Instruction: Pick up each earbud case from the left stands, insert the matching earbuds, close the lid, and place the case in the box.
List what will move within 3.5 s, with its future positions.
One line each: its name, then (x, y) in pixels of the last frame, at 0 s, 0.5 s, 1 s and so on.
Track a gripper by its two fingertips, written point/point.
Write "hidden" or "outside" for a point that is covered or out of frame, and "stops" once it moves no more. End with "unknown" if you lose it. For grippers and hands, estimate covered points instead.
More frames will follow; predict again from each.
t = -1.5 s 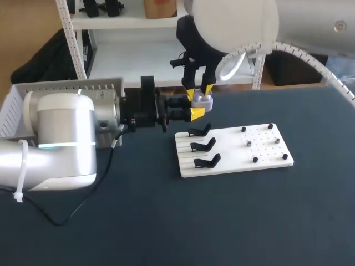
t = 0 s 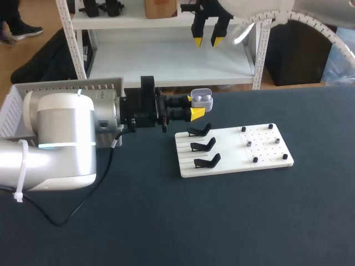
robot's right gripper: (201, 45)/(213, 44) (202, 64)/(213, 63) (204, 81)/(215, 80) (204, 89)/(215, 88) (203, 83)/(214, 82) (200, 87)/(210, 86) (204, 91)/(214, 90) (205, 95)/(216, 95)

